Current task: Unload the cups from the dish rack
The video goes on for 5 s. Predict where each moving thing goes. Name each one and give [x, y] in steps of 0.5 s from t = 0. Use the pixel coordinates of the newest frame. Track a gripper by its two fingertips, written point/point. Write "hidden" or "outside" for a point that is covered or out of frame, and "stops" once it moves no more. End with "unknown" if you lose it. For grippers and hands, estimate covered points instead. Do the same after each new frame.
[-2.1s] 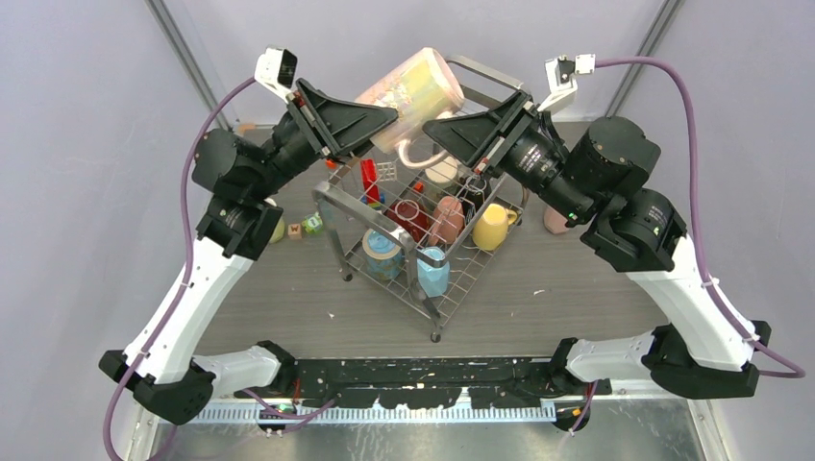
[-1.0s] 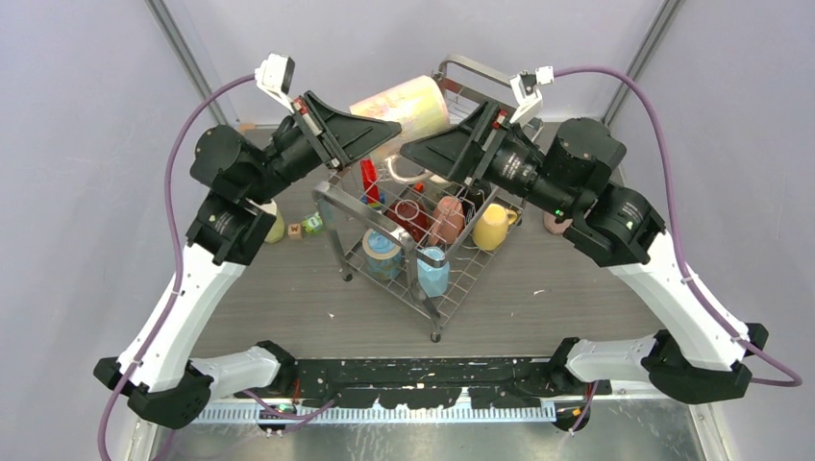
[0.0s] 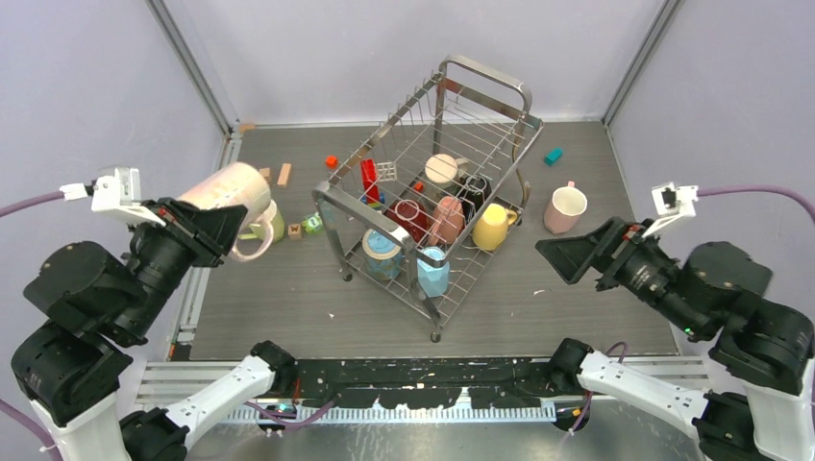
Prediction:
iridescent pink mug: [229, 202] [242, 247] [255, 263] [267, 277] [262, 271] [261, 268] stops
robot's left gripper: [242, 202]/[246, 201] [257, 247]/[261, 246] [283, 256]/[287, 254] [275, 262]/[278, 259] [271, 258]/[274, 256] [266, 253]/[275, 246] [261, 247]/[280, 231] [264, 241]/[292, 221] [282, 252]/[315, 237] [290, 256]/[323, 243] [292, 256]/[325, 243]
robot's right gripper: [536, 240]/[567, 240] [533, 259]/[568, 259] [540, 269]/[574, 268] [542, 273]/[575, 273] [524, 282]/[558, 281] [514, 285]/[547, 286] [508, 282]/[540, 285] [489, 267]/[522, 273] [448, 259]/[481, 259] [429, 258]/[461, 253] [423, 254]/[455, 248]

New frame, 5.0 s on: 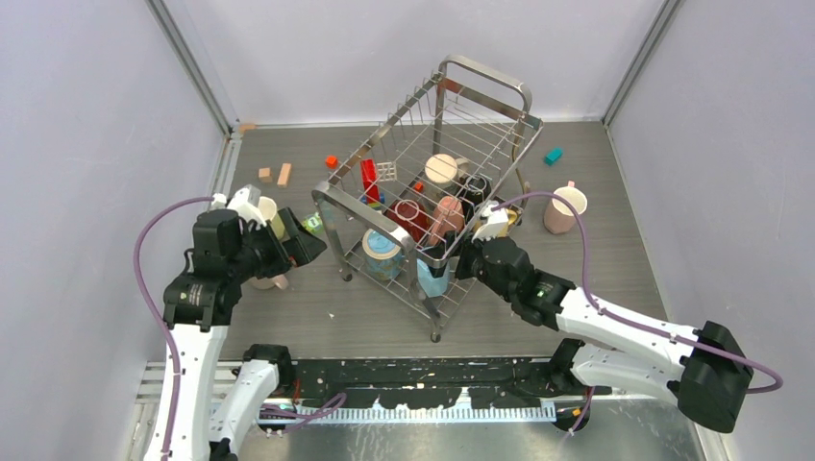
light blue faceted mug: [433, 271] [433, 271] [434, 271] [437, 271] [444, 270] [445, 270] [445, 269] [454, 269] [466, 267] [485, 266] [524, 256]
robot's left gripper: [292, 256]/[325, 243] [293, 254]/[326, 241] [295, 255]/[328, 242] [296, 256]/[329, 243] [296, 258]/[329, 245] [296, 257]/[329, 245] [296, 258]/[329, 245] [298, 257]/[330, 245] [296, 248]/[328, 237] [293, 241]/[326, 231] [287, 207]/[320, 199]
robot's right gripper: [423, 254]/[455, 249] [425, 266]/[456, 258] [421, 266]/[452, 258] [424, 263]/[453, 256] [440, 260]/[468, 254] [434, 263]/[465, 256] [434, 263]/[463, 257] [446, 262]/[475, 261] [461, 258]/[490, 263] [481, 254]/[510, 264] [520, 242]/[550, 256]

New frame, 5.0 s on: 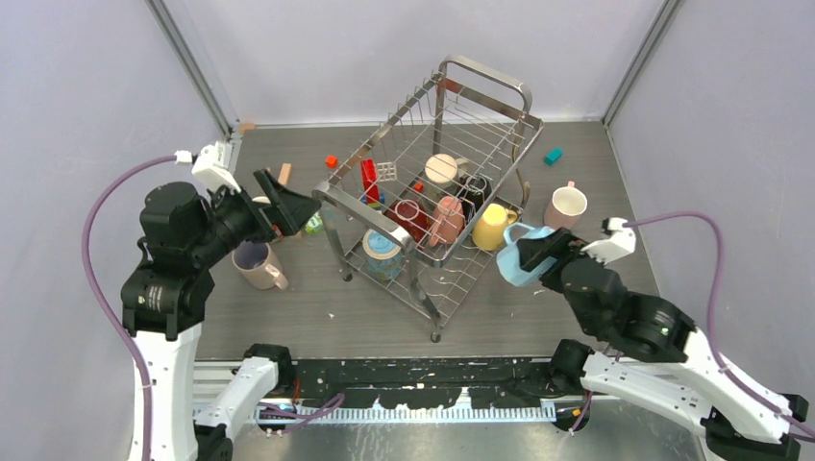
light blue faceted mug: [525, 256] [570, 217] [517, 165] [485, 148] [458, 141] [439, 135] [435, 134] [423, 127] [351, 128] [246, 153] hidden
robot's left gripper: [287, 206]/[320, 198] [321, 160]/[352, 157] [391, 153]/[416, 157] [420, 154]/[434, 150] [428, 146]/[428, 140] [431, 145]/[429, 140] [431, 140]/[431, 139] [422, 132]/[423, 132] [377, 132]/[379, 132] [248, 160]/[252, 159] [276, 187]/[280, 186]
robot's right gripper: [521, 242]/[551, 256] [564, 201]/[593, 218] [517, 146]/[547, 162] [452, 124]/[479, 139] [458, 123]/[475, 140] [443, 120]/[454, 137] [440, 118]/[447, 136] [440, 128]/[452, 145] [470, 145]/[483, 158] [480, 179]/[501, 188] [505, 202]/[528, 210]

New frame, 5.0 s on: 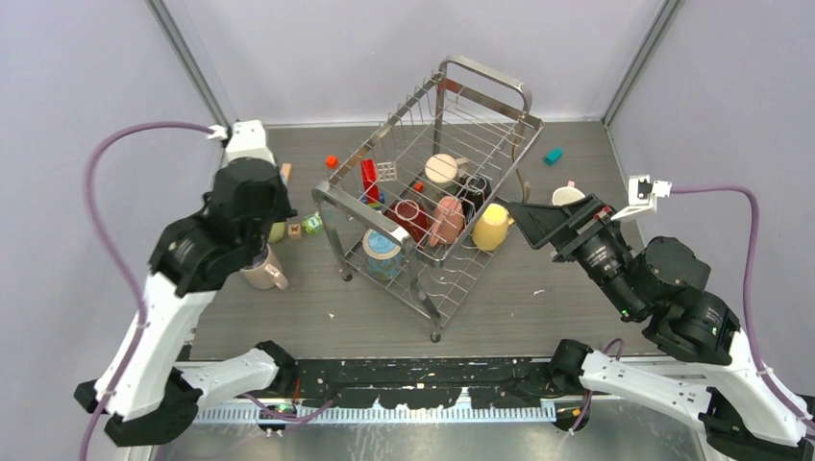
light blue faceted mug: hidden [276, 224] [289, 240] [293, 247] [297, 254] [299, 259] stops
metal wire dish rack: [430, 199] [430, 199] [430, 199] [430, 199] [430, 199] [431, 199] [432, 199] [434, 200] [441, 202] [452, 205] [458, 206]
blue patterned mug: [382, 253] [382, 253] [382, 253] [382, 253] [382, 253] [383, 254] [384, 255] [386, 256] [395, 261] [408, 269] [415, 274]
dark red mug: [409, 218] [409, 218] [409, 218] [409, 218] [409, 218] [409, 218] [410, 219] [411, 220] [416, 224] [425, 231] [429, 234]
salmon pink mug: [446, 220] [446, 220] [446, 220] [446, 220] [446, 220] [446, 220] [447, 221] [448, 221] [453, 223] [462, 225] [466, 227]
robot's left gripper: [277, 187]/[281, 187] [287, 218]/[290, 216] [301, 234]/[305, 233] [308, 248]/[312, 247] [311, 255]/[315, 254] [310, 254]/[318, 251] [308, 241]/[325, 235] [313, 237]/[334, 228] [334, 249]/[356, 242] [357, 260]/[379, 255] [366, 256]/[390, 252]
robot's right gripper: [506, 203]/[529, 211] [521, 222]/[544, 230] [522, 230]/[547, 239] [524, 238]/[549, 248] [522, 241]/[547, 252] [518, 244]/[544, 255] [510, 246]/[537, 257] [503, 247]/[532, 260] [488, 250]/[522, 264] [488, 236]/[517, 257] [482, 230]/[508, 250]

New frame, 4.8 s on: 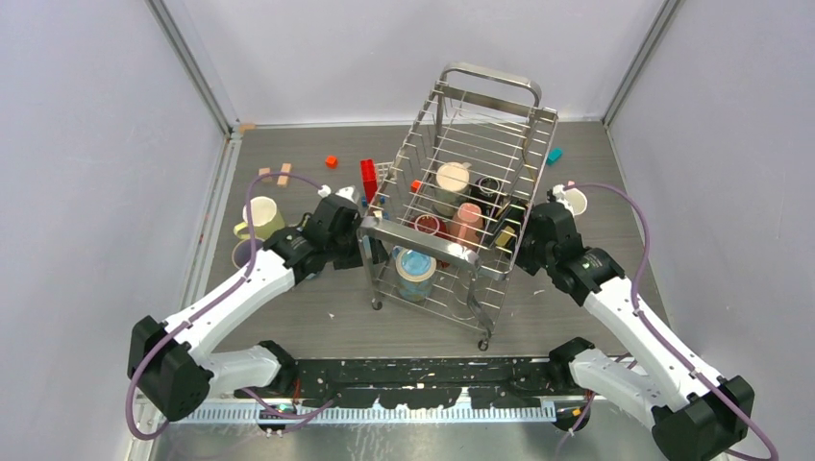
robot's left gripper: [363, 260]/[387, 256] [360, 251]/[384, 247] [357, 248]/[381, 244] stops
robot's right gripper: [478, 234]/[506, 255] [495, 226]/[519, 247] [511, 214]/[539, 235] [504, 210]/[534, 227] [502, 207]/[530, 220] [509, 209]/[529, 220] [507, 212]/[534, 225] [502, 215]/[532, 224] [495, 213]/[527, 216] stops

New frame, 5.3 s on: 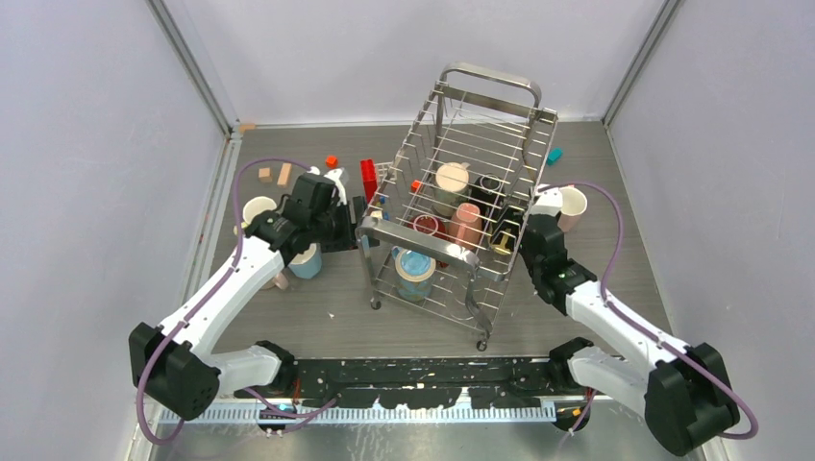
yellow mug: [504, 234] [507, 236] [513, 236] [540, 236] [565, 224] [591, 191] [583, 143] [522, 104] [467, 96] [452, 100] [448, 97]
robot's left gripper: [353, 245]/[377, 241] [351, 243]/[376, 239] [347, 237]/[372, 233] [344, 223]/[369, 219] [336, 195]/[362, 191] [336, 160]/[363, 155] [359, 140]/[383, 133] [390, 127]/[406, 117] [412, 120]/[423, 107] [426, 110]/[431, 95] [442, 104]/[443, 93]
robot's right gripper: [498, 222]/[529, 225] [505, 221]/[535, 228] [515, 218]/[544, 230] [538, 213]/[568, 230] [570, 201]/[603, 220] [598, 161]/[636, 183] [601, 106]/[641, 128] [520, 79]/[551, 98] [472, 72]/[490, 94] [458, 77]/[469, 101] [453, 73]/[458, 98]

